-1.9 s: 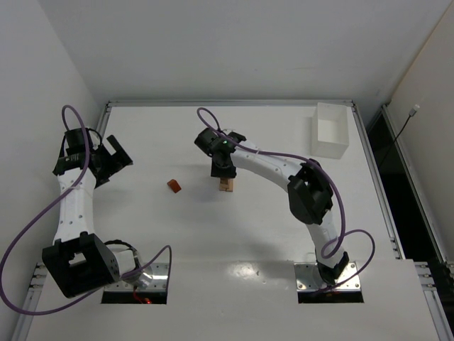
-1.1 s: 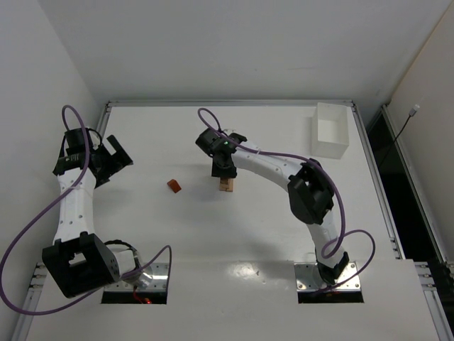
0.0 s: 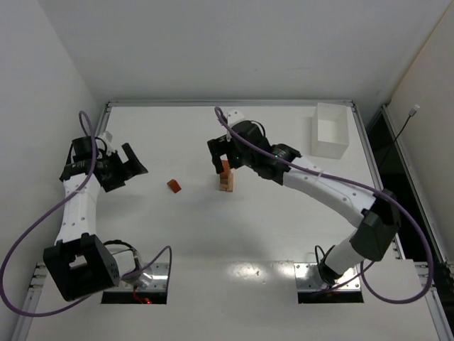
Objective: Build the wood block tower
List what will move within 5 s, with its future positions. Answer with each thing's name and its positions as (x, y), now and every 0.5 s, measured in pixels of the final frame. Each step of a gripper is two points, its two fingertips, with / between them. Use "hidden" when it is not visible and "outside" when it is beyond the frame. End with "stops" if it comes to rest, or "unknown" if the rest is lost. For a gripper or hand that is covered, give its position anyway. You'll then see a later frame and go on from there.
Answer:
robot's left gripper: (129, 182)/(148, 170) (176, 156)/(190, 158) (206, 145)/(206, 145) (222, 143)/(225, 145) (220, 149)/(221, 150) (221, 152)/(223, 156) (223, 155)/(225, 159) (224, 157)/(226, 162) (224, 161)/(225, 162) (201, 153)/(201, 153) (208, 173)/(208, 173)
robot's right gripper: (214, 161)/(237, 150) (267, 152)/(291, 140) (288, 156)/(314, 147) (287, 158)/(312, 149) (287, 158)/(311, 149) (288, 159)/(312, 151) (288, 160)/(312, 152) (288, 162)/(311, 154) (288, 163)/(311, 156) stops

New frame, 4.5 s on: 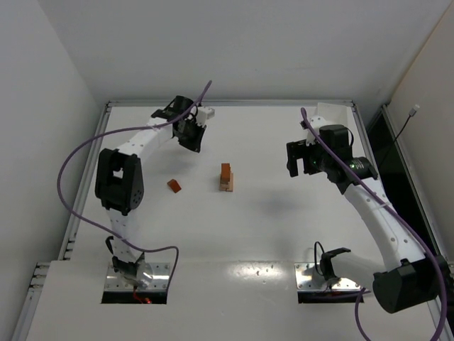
robot's left gripper: (201, 152)/(201, 152) (208, 172)/(208, 172) (214, 186)/(214, 186) (215, 178)/(215, 178) (218, 178)/(219, 178) (219, 180)/(220, 180) (204, 172)/(204, 172) (210, 165)/(211, 164) (215, 167)/(217, 167) (217, 167)/(220, 167) (218, 169)/(222, 169)
robot's right gripper: (288, 166)/(310, 159) (287, 166)/(310, 160) (287, 166)/(310, 160) (288, 165)/(310, 160) (287, 165)/(310, 160) (288, 165)/(310, 160) (287, 167)/(300, 163) (283, 167)/(296, 164) stops

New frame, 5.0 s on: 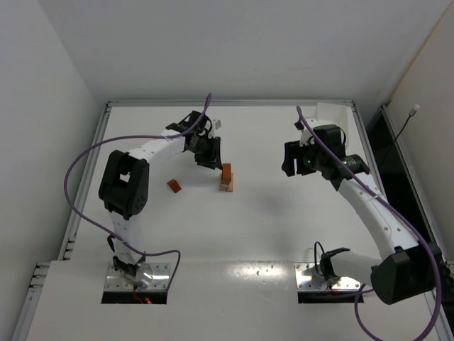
robot's left gripper: (218, 169)/(222, 168) (208, 162)/(208, 162) (177, 156)/(177, 156) (174, 158)/(175, 158) (175, 158)/(177, 158) stops
robot's right gripper: (283, 167)/(296, 164) (282, 169)/(282, 169) (251, 169)/(251, 169) (237, 167)/(237, 167) (235, 169)/(235, 169) (236, 174)/(236, 174) (232, 179)/(232, 179) (234, 178)/(234, 178) (235, 168)/(235, 168) stops

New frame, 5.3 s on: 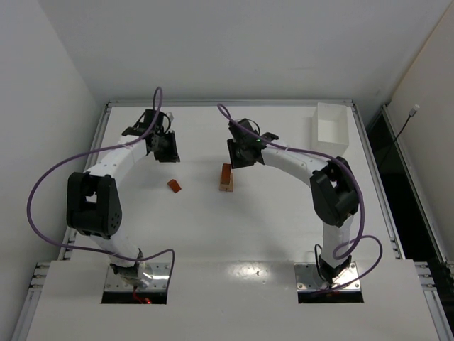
small red-brown wedge block: (174, 185) (174, 185) (174, 185) (174, 185) (174, 186) (174, 186) (175, 185) (180, 176) (185, 168) (189, 161) (191, 159)
robot's left gripper: (178, 160)/(179, 160) (178, 160)/(180, 160) (173, 190)/(184, 186) (165, 182)/(176, 177) (167, 185)/(177, 181) (171, 184)/(178, 181) (174, 189)/(179, 187) (186, 167)/(191, 167) (190, 163)/(195, 164) (185, 168)/(191, 168) (189, 164)/(195, 165)
robot's right gripper: (233, 166)/(237, 165) (238, 164)/(239, 164) (282, 159)/(284, 159) (297, 168)/(299, 168) (300, 170)/(302, 170) stops

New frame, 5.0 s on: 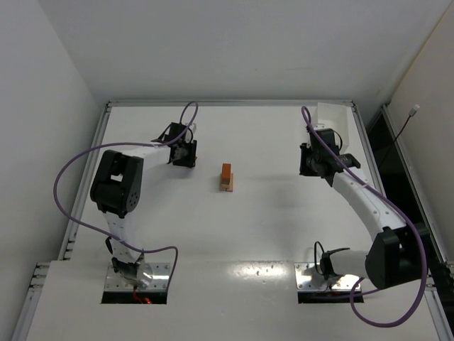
small red-brown wedge block: (191, 159) hidden hidden hidden hidden (190, 160) (188, 157) (196, 158) (214, 167) (223, 166) (224, 168)
robot's left gripper: (189, 164)/(195, 165) (185, 162)/(191, 163) (186, 161)/(196, 164) (190, 163)/(196, 165) (191, 160)/(197, 162) (192, 160)/(196, 161) (186, 151)/(191, 151) (200, 161)/(206, 160) (214, 167)/(219, 167) (222, 165)/(228, 165) (223, 168)/(229, 169)

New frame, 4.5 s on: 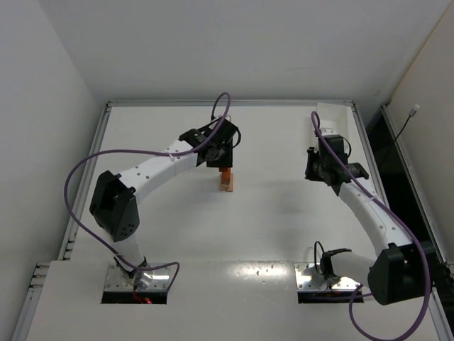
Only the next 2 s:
robot's left gripper: (223, 165)/(229, 166) (223, 169)/(229, 169) (224, 169)/(230, 170) (224, 171)/(231, 172) (217, 169)/(239, 171)

